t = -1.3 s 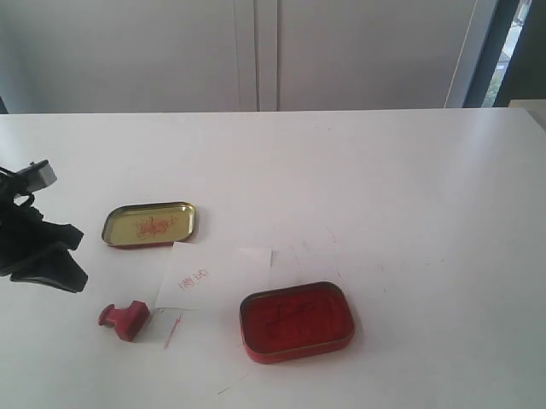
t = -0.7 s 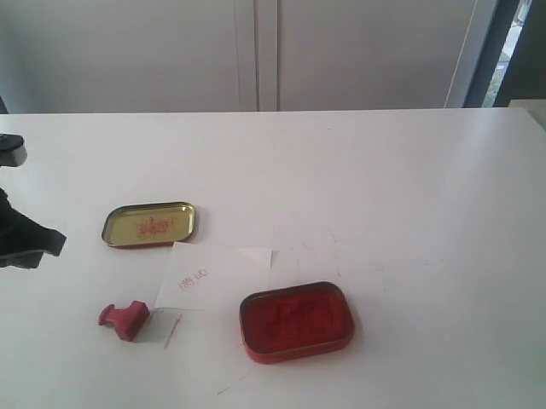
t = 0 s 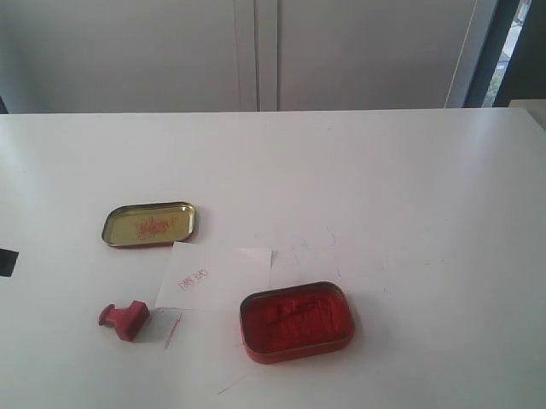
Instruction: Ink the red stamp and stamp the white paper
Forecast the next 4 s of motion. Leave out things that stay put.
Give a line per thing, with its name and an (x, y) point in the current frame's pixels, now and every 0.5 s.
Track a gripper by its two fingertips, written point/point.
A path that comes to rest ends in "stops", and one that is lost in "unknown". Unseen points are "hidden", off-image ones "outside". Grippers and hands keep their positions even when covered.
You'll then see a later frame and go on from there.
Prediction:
robot's left gripper: (3, 234)/(7, 234) outside/(2, 231) outside outside stops

